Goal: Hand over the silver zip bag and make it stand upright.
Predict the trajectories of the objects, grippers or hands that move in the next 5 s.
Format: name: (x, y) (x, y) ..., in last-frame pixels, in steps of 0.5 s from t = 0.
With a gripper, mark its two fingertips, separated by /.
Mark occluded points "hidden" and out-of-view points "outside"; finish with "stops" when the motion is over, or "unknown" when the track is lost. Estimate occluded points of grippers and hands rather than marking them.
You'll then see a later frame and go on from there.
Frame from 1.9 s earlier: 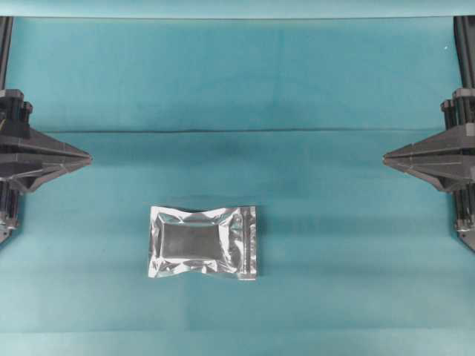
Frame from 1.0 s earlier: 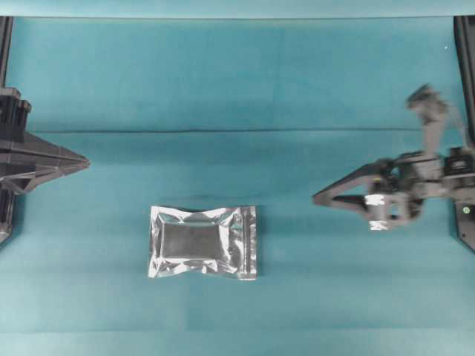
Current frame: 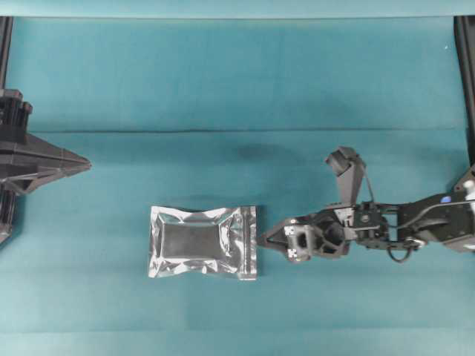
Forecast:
silver zip bag: (203, 243) (203, 243) (202, 242) (204, 239) (222, 227) (239, 220) (247, 212) (243, 198) stops
robot's left gripper: (85, 161)/(85, 161) (88, 164)/(88, 164) (88, 165)/(88, 165) (81, 163)/(81, 163) (74, 161)/(74, 161) (76, 165)/(76, 165) (76, 166)/(76, 166) (81, 171)/(81, 171) (92, 164)/(92, 164) (107, 146)/(105, 186) (143, 153)/(142, 201)
robot's right gripper: (255, 238)/(278, 233) (244, 237)/(268, 233) (221, 235)/(246, 232) (224, 231)/(235, 231) (235, 207)/(237, 206) (238, 200)/(239, 198) (241, 192)/(242, 188) (234, 178)/(234, 174) (233, 185)/(233, 181) (236, 189)/(236, 185) (234, 189)/(234, 186)

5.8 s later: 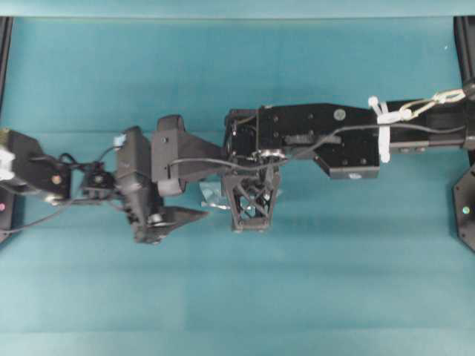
robot's left gripper: (210, 173)/(214, 215) (238, 177)/(243, 218) (240, 188)/(243, 208) (240, 191)/(241, 205) (239, 192)/(240, 206) (237, 193)/(238, 207) (235, 195)/(237, 209) (235, 196)/(236, 210) (235, 197)/(236, 211) stops
robot's right gripper: (233, 185)/(233, 182) (233, 185)/(233, 181) (233, 185)/(233, 181) (231, 184)/(231, 181) (241, 212)/(238, 165) (253, 209)/(251, 156) (285, 209)/(283, 154) (313, 211)/(311, 154) (324, 208)/(323, 148) (330, 209)/(329, 151) (329, 208)/(328, 151)

